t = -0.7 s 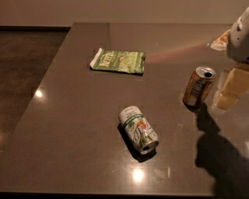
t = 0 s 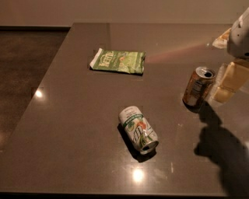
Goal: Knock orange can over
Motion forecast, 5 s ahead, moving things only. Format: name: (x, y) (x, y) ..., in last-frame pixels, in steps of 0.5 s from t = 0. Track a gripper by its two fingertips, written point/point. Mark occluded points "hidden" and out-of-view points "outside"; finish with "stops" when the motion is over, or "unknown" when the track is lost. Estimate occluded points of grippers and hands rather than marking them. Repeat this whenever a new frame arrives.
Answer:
orange can: (199, 87) (199, 87) (199, 87) (199, 87) (199, 87) (199, 86) (199, 86) (198, 79) (198, 72) (195, 69) (194, 71)
robot gripper: (214, 104)/(214, 44) (210, 98)/(217, 46) (206, 92)/(220, 47) (203, 95)/(218, 53) (200, 98)/(217, 58) (197, 93)/(210, 65) (193, 88)/(204, 72) (192, 81)/(202, 64) (191, 74)/(200, 57) (188, 72)/(195, 55) (187, 75)/(192, 58)

